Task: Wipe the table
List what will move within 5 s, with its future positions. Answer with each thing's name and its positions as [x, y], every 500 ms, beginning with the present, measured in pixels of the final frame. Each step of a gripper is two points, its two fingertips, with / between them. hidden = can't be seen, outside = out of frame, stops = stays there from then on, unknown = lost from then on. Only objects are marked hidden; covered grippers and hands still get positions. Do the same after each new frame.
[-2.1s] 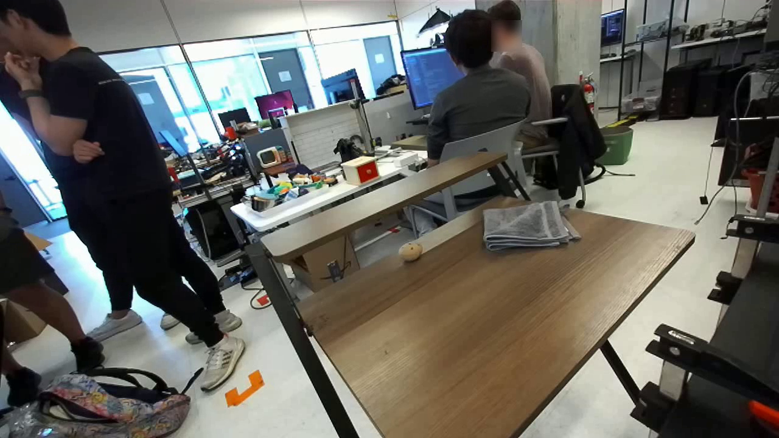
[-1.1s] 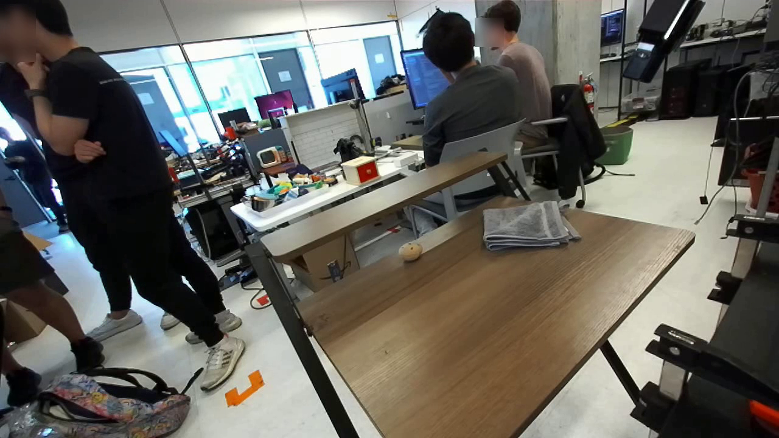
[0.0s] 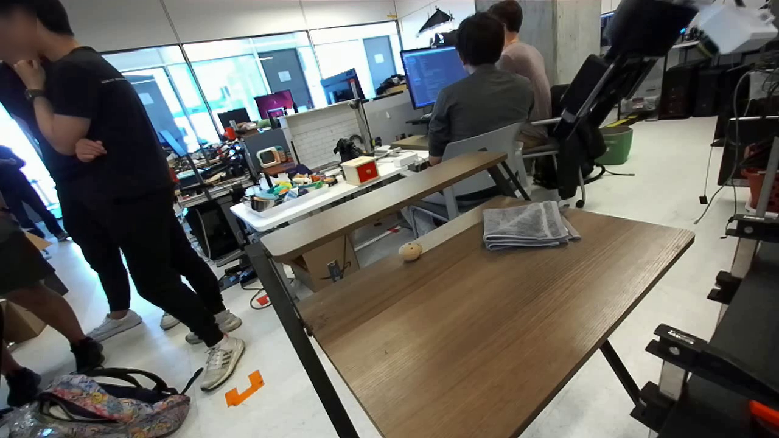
gripper: [591, 125]/[562, 136] [537, 185]/[506, 197] [539, 189]/[508, 203] [601, 205]/[593, 232] [617, 206]/[622, 236] [559, 214]/[555, 235] [506, 224]/[495, 243] [494, 220]/[481, 239] [461, 221]/[442, 240] [448, 241]/[427, 260] [437, 235]/[415, 253]

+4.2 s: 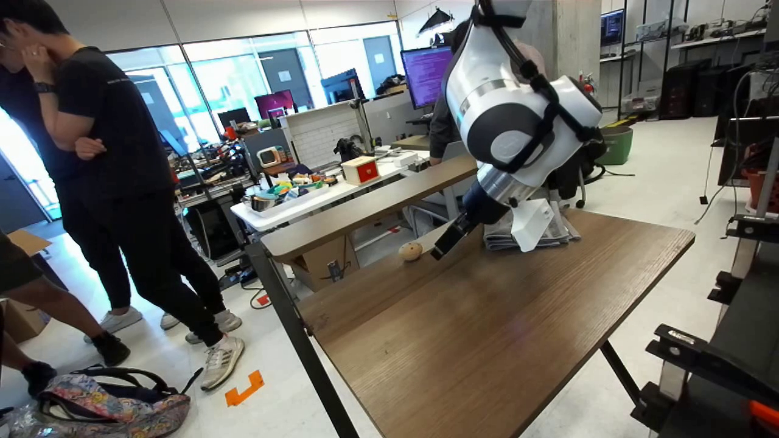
gripper: [456, 235]/[436, 255] [443, 237]/[422, 256] [433, 237]/[410, 253] [425, 246]/[404, 257] [418, 251]/[411, 254] [420, 259]/[420, 259] [451, 249]/[439, 255] [449, 216]/[424, 228] [441, 232]/[415, 246] [422, 236]/[395, 250] [416, 243]/[390, 258]

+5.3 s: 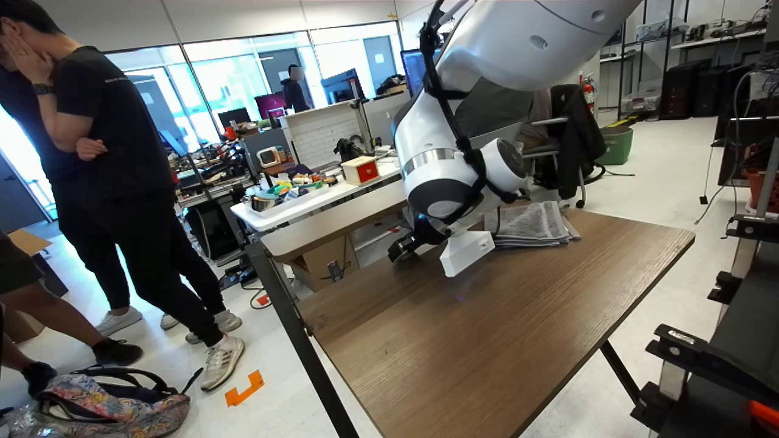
plush cookie toy: [403, 249] [401, 253] [397, 271] [435, 308] [473, 344] [489, 336] [505, 327] [479, 350] [475, 367] [475, 372] [475, 375]
gripper: [409, 248]/[392, 258] [400, 252]/[395, 255] [398, 275]/[394, 278] [416, 297]/[412, 300] [475, 350]/[472, 355] [558, 385]/[560, 393] [504, 337]/[504, 343] [477, 356]/[476, 362] [471, 370]/[468, 386] [471, 349]/[462, 385] [483, 255]/[467, 284]

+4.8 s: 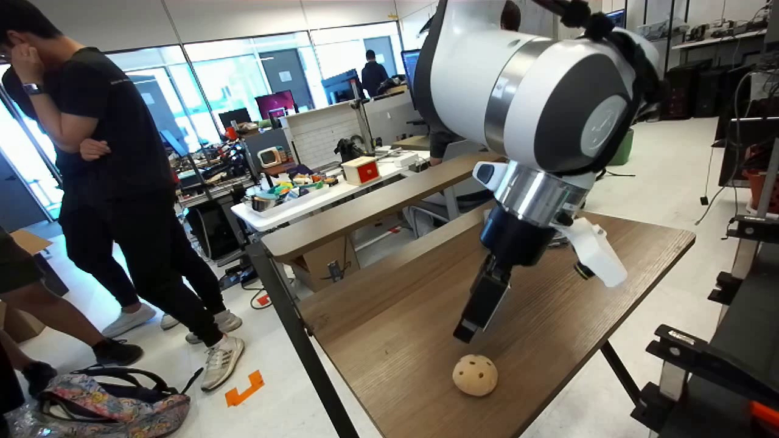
gripper: [474, 303]/[462, 336] [502, 211]/[481, 235] [557, 224]/[528, 240] [576, 222]/[544, 236] [560, 211]/[525, 216] [541, 200]/[505, 198] [559, 213]/[521, 216] [568, 221]/[529, 226] [577, 232]/[537, 239] [534, 212]/[494, 208] [519, 198]/[480, 194]

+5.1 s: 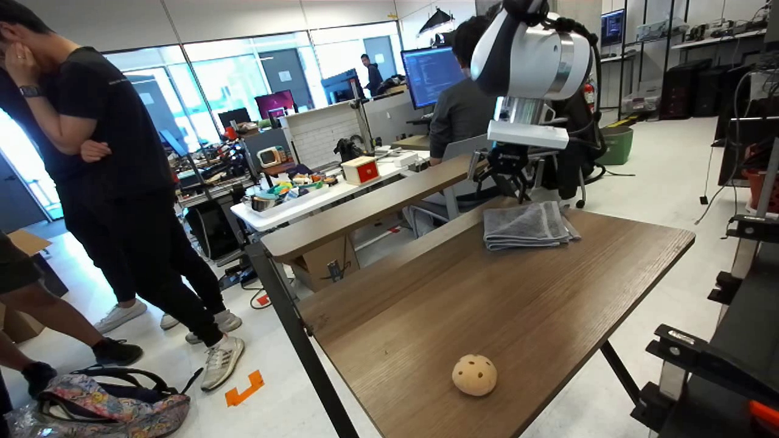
folded gray towel: [527, 226] [527, 226] [530, 226] [530, 227] [532, 236] [543, 260] [554, 268] [575, 236] [582, 229] [568, 235] [551, 243]
gripper: [519, 202]/[481, 198] [523, 221]/[485, 218] [526, 225]/[488, 224] [527, 234]/[490, 240] [527, 239]/[492, 250] [533, 267]/[500, 281] [549, 277]/[515, 292] [566, 240]/[534, 254] [577, 233]/[545, 247] [547, 256]/[516, 264] [523, 255]/[494, 261]

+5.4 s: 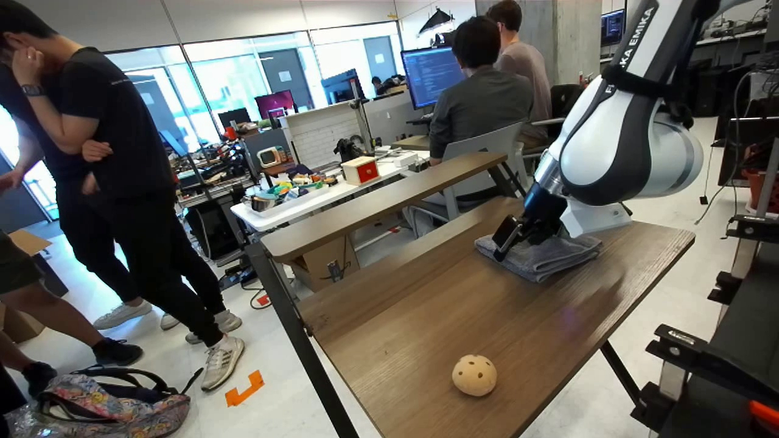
folded gray towel: [538, 249] [537, 243] [537, 243] [537, 243] [539, 243] [522, 225] [504, 229] [493, 237] [482, 245] [465, 254] [448, 264]
gripper: [529, 250]/[499, 258] [522, 218]/[490, 227] [543, 219]/[512, 233] [546, 221]/[515, 235] [560, 235]/[529, 252] [543, 225]/[509, 233] [526, 226]/[492, 233] [491, 258]/[455, 266] [498, 248]/[463, 255] [514, 230]/[481, 236] [474, 253]/[438, 261]

